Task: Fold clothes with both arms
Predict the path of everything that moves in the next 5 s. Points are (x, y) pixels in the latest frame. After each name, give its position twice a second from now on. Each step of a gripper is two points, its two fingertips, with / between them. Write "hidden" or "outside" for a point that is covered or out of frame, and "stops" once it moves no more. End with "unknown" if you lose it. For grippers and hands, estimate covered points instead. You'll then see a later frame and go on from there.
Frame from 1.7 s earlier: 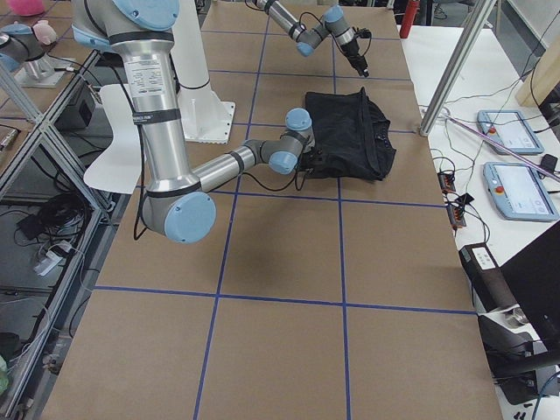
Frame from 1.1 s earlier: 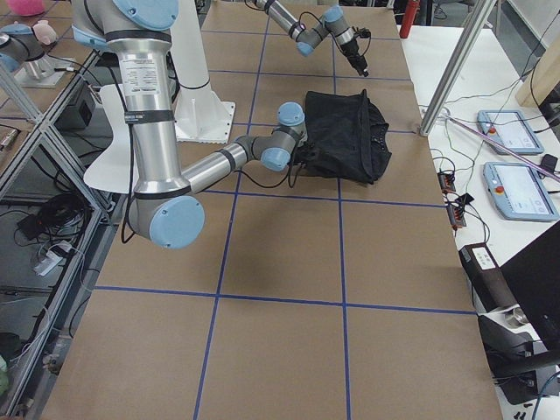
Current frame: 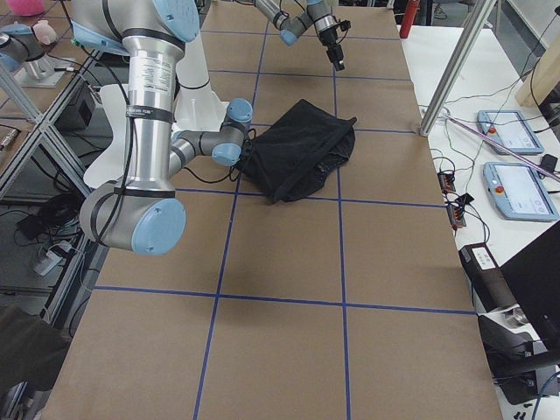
black garment: (300, 150) (297, 151) (294, 151) (291, 151) (291, 151) (296, 146) (307, 138) (319, 133) (324, 133) stops
robot's left gripper: (338, 72)/(342, 71) (315, 88)/(319, 88) (300, 99)/(303, 101) (295, 102)/(298, 105) (295, 104)/(296, 105) (302, 101)/(302, 101) (332, 92)/(332, 92) (370, 99)/(370, 99) (381, 96)/(383, 98) (361, 83)/(365, 86) (353, 78)/(357, 81)
robot's right gripper: (224, 154)/(224, 154) (213, 150)/(213, 150) (214, 150)/(214, 150) (215, 150)/(215, 150) (217, 150)/(216, 150) (217, 149)/(217, 149) (228, 147)/(228, 147) (255, 143)/(249, 147) (287, 135)/(272, 144) (299, 120)/(283, 132) (278, 120)/(274, 128)

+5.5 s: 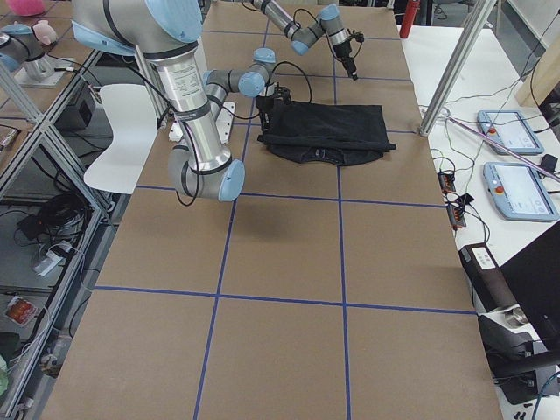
robot's right gripper: (263, 131)/(264, 135) (257, 132)/(261, 139) (258, 136)/(261, 140) (258, 135)/(262, 140) (259, 135)/(263, 139) (261, 136)/(261, 137) (261, 134)/(261, 134) (247, 146)/(247, 146) (250, 141)/(249, 148) (260, 138)/(259, 149) (261, 143)/(262, 149)

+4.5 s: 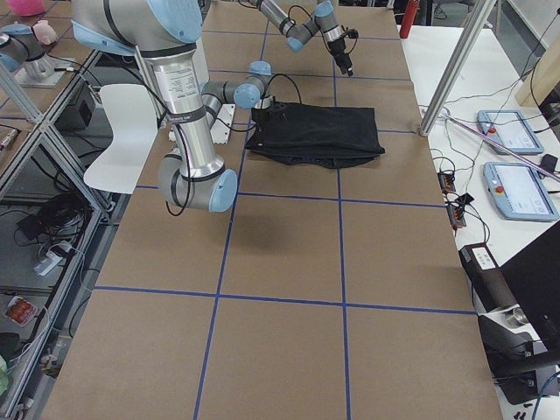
robot's right gripper: (260, 138)/(260, 149) (261, 144)/(262, 148) (262, 146)/(262, 146) (263, 148)/(263, 148) (256, 150)/(256, 151) (260, 144)/(259, 151) (280, 134)/(280, 145) (296, 139)/(297, 149) (298, 144)/(299, 150) (298, 148)/(298, 149) (300, 149)/(300, 149)

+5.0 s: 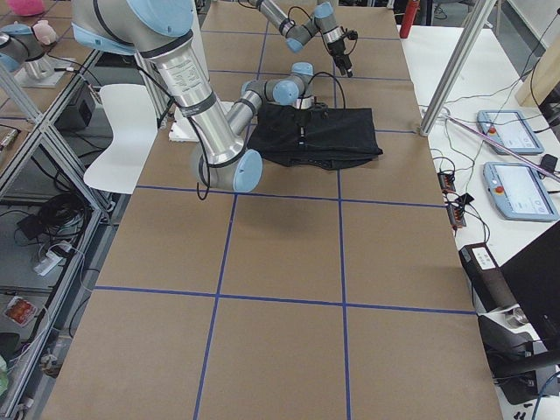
robot's left gripper: (344, 76)/(350, 78) (344, 76)/(350, 78) (344, 76)/(350, 78) (344, 76)/(350, 78) (343, 76)/(350, 78) (343, 76)/(349, 78) (343, 76)/(350, 78) (343, 76)/(350, 78) (343, 76)/(349, 78) (339, 71)/(344, 72) (338, 67)/(342, 66)
robot's right gripper: (300, 149)/(300, 149) (298, 156)/(298, 158) (294, 153)/(294, 164) (289, 161)/(289, 172) (301, 146)/(302, 157) (311, 144)/(312, 154) (318, 152)/(321, 161) (323, 163)/(326, 173) (330, 149)/(333, 160) (331, 145)/(334, 155) (336, 153)/(340, 164)

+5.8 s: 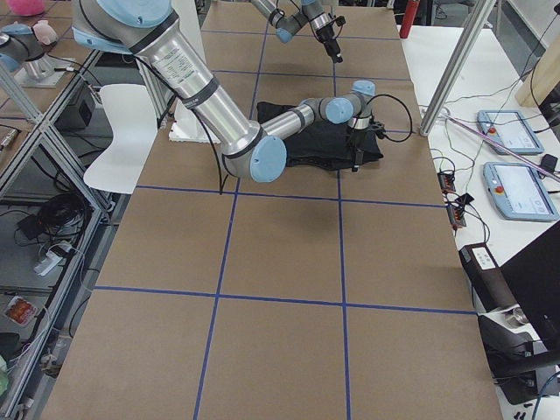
robot's right gripper: (348, 160)/(353, 172) (351, 146)/(355, 159) (334, 136)/(324, 149) (316, 136)/(298, 147) (291, 133)/(274, 142) (278, 142)/(261, 151) (271, 148)/(254, 155) (270, 149)/(254, 156) (270, 150)/(260, 155) (267, 152)/(265, 153) (268, 149)/(266, 149)

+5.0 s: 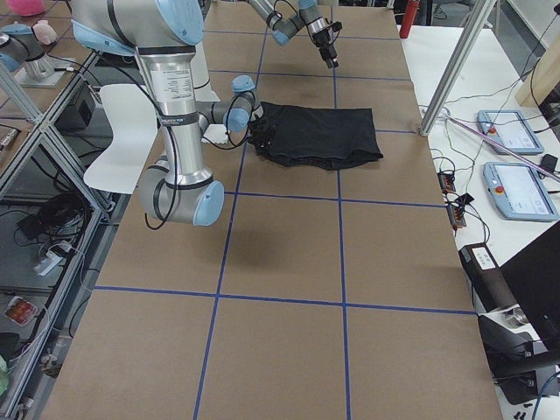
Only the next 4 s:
robot's left gripper: (331, 69)/(336, 68) (331, 69)/(336, 68) (324, 70)/(330, 66) (308, 75)/(316, 71) (277, 90)/(286, 89) (260, 98)/(269, 98) (258, 101)/(266, 102) (257, 103)/(264, 104) (256, 106)/(261, 106)

